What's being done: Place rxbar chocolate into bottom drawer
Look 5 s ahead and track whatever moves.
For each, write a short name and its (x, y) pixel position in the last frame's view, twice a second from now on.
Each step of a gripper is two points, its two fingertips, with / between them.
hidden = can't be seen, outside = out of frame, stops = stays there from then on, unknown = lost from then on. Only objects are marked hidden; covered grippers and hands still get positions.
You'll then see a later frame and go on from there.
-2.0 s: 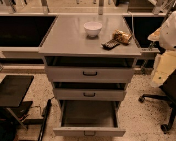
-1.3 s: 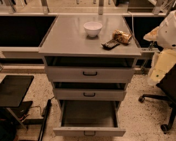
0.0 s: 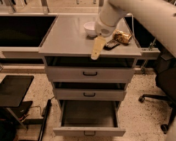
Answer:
copper-colored soda can: (122, 37) (122, 37) (122, 37) (122, 37) (122, 37) (122, 37) (122, 37) (125, 38) (127, 40) (128, 42) (128, 42)
robot gripper with yellow fingers: (94, 58)/(96, 29) (93, 56)/(94, 28) (97, 48)/(99, 20) (106, 38)/(109, 12) (112, 37)/(116, 12) (111, 45)/(114, 20) (111, 50)/(113, 25) (109, 54)/(112, 31) (107, 57)/(111, 35) (107, 59)/(111, 36) (107, 59)/(111, 37)

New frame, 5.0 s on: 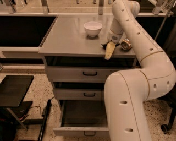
black chocolate rxbar: (111, 44) (111, 44) (110, 45) (110, 46) (111, 47) (111, 48) (111, 48) stops
robot gripper with yellow fingers: (107, 59)/(111, 37) (107, 58)/(110, 39) (107, 58)/(110, 40) (107, 58)/(110, 42) (107, 58)/(110, 43) (107, 57)/(110, 45) (107, 57)/(110, 45) (107, 57)/(110, 46) stops

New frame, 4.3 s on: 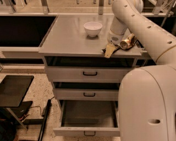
black chocolate rxbar: (111, 49) (111, 49) (112, 49) (114, 49) (123, 48) (132, 46) (130, 56) (122, 72) (115, 85) (116, 87) (117, 88)
robot gripper with yellow fingers: (107, 57)/(110, 47) (107, 57)/(110, 47) (107, 56)/(110, 48) (110, 54)/(112, 47) (117, 49)/(119, 43) (124, 43)/(126, 40) (122, 52)/(123, 49) (114, 69)/(115, 64) (106, 82)/(107, 77) (107, 84)/(107, 78) (107, 86)/(108, 80)

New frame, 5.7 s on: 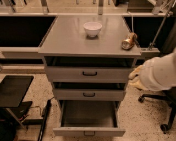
black chocolate rxbar: (138, 83) (163, 72) hidden hidden hidden hidden (172, 66) (136, 77) (121, 81) (119, 82) (108, 91)
robot gripper with yellow fingers: (130, 83)/(130, 77) (155, 70)/(156, 65) (172, 61)/(175, 55) outside outside outside (168, 61)/(172, 57) (133, 72)/(135, 68) (118, 76)/(119, 72) (117, 78)/(118, 74) (106, 87)/(107, 83)

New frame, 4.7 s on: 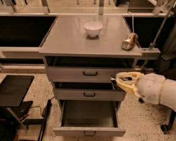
black chocolate rxbar: (118, 83) (103, 94) (96, 100) (93, 101) (95, 100) (98, 102) (100, 105) (101, 108) (101, 109) (99, 111) (96, 112)
robot gripper with yellow fingers: (116, 79)/(117, 75) (101, 90)/(102, 87) (93, 96)/(94, 93) (89, 98)/(90, 95) (90, 97)/(92, 95) (94, 99)/(95, 96) (97, 102)/(98, 99) (98, 105)/(99, 102) (98, 106)/(99, 103) (96, 108)/(97, 105) (94, 109)/(95, 107)

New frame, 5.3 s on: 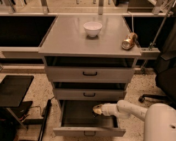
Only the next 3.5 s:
black chocolate rxbar: (95, 113) (95, 115) (93, 116) stops
robot gripper with yellow fingers: (93, 109)/(94, 107) (93, 112)/(94, 110) (90, 113)/(91, 111) (89, 113)/(90, 111) (90, 113)/(90, 111) (90, 113)/(90, 111) (90, 113)/(90, 111) (87, 117)/(96, 107)

